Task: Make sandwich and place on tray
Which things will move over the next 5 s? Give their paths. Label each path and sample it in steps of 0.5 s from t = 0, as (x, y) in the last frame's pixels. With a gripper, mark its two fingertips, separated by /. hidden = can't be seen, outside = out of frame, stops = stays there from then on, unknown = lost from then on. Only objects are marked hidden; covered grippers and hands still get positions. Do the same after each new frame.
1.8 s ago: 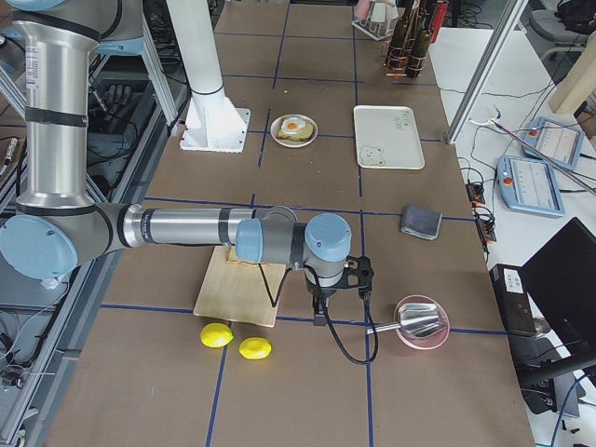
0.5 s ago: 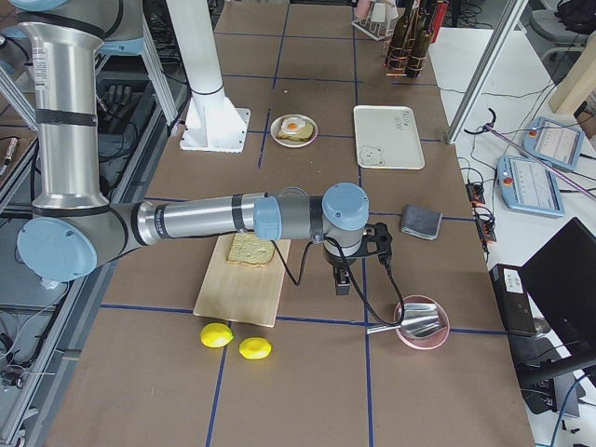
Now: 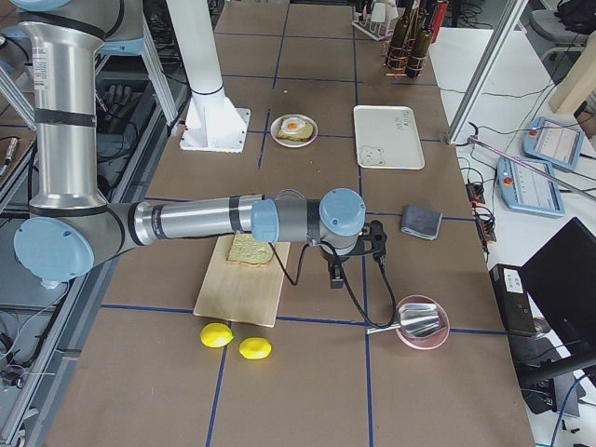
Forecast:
robot's left gripper: (367, 15)/(360, 21) (360, 29)/(357, 34) (352, 41)/(350, 45) (348, 47)/(347, 51) stops
robot's right gripper: (332, 246)/(334, 279) (316, 239)/(315, 270) (292, 240)/(288, 269) (273, 239)/(267, 265) (260, 245)/(254, 270) (251, 247)/(246, 272) (248, 252)/(244, 269) (247, 254)/(245, 267) (247, 256)/(244, 268) (246, 261)/(246, 264) (249, 253)/(248, 255)

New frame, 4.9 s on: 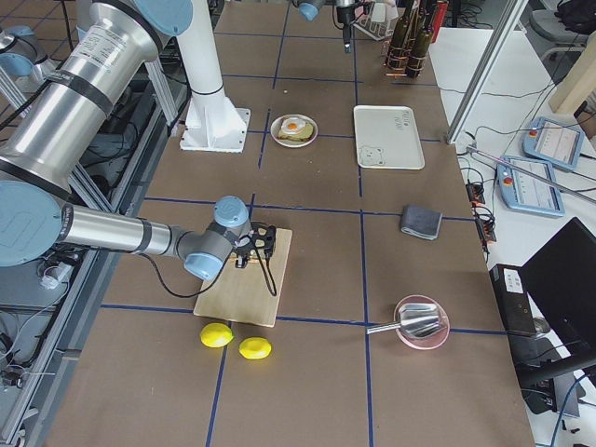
slice of bread: (251, 246) (268, 224) (284, 202) (292, 179) (294, 157) (295, 134) (294, 126) stops
robot's left gripper: (348, 49)/(347, 53) (348, 49)/(347, 54) (348, 49)/(347, 53) (348, 49)/(347, 54) (348, 50)/(347, 55) (348, 50)/(347, 55) (348, 50)/(347, 55) (348, 50)/(347, 55) (348, 51)/(347, 56) (337, 65)/(337, 70) (319, 87)/(319, 94)
robot's right gripper: (248, 256)/(247, 259) (256, 239)/(256, 240) (278, 209)/(278, 211) (316, 162)/(316, 164) (323, 119)/(323, 121) (303, 116)/(303, 117) (293, 123)/(293, 124) (292, 128)/(292, 129) (300, 121)/(296, 135) (316, 125)/(310, 144) (325, 149)/(325, 166)

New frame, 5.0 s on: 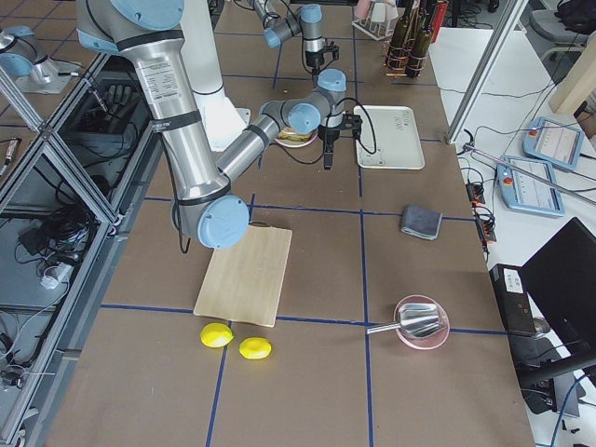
slice of bread: (295, 125) (295, 125) (295, 125) (295, 125) (295, 125) (296, 124) (307, 113) (338, 100) (355, 106) (372, 113) (389, 121)
white plate with egg toast: (294, 130) (294, 130) (294, 130) (294, 130) (294, 130) (295, 130) (305, 122) (334, 109) (353, 115) (370, 122) (388, 129)
robot's left gripper: (318, 88)/(318, 95) (302, 103)/(302, 108) (297, 110)/(297, 115) (296, 115)/(296, 118) (294, 117)/(294, 120) (295, 117)/(295, 118) (304, 109)/(304, 109) (327, 96)/(327, 96) (350, 102)/(351, 102) (363, 114)/(364, 115) (370, 119)/(371, 119)
robot's right gripper: (326, 150)/(326, 168) (334, 167)/(336, 187) (336, 173)/(338, 193) (337, 174)/(339, 195) (338, 175)/(340, 196) (338, 182)/(342, 203) (341, 204)/(348, 226) (342, 235)/(349, 261) (336, 265)/(342, 295) (338, 269)/(344, 299) (338, 269)/(344, 300)

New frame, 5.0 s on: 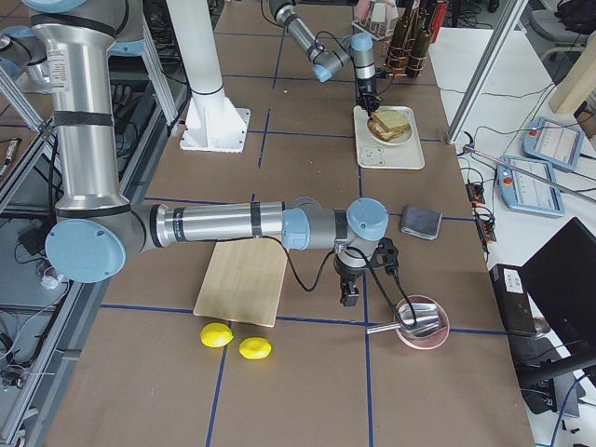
robot's left gripper: (370, 119)/(371, 119) (368, 116)/(373, 117) (357, 95)/(368, 98) (356, 59)/(360, 66) (361, 21)/(358, 31) (361, 3)/(356, 13) (353, 4)/(350, 14) outside/(342, 1) outside stops
robot's right gripper: (338, 269)/(344, 300) (338, 270)/(344, 301) (338, 271)/(343, 302) (338, 271)/(343, 302) (339, 272)/(344, 303) (341, 270)/(346, 301) (339, 272)/(343, 304) (337, 278)/(339, 311) (337, 278)/(339, 311) (336, 279)/(338, 312) (330, 285)/(330, 318)

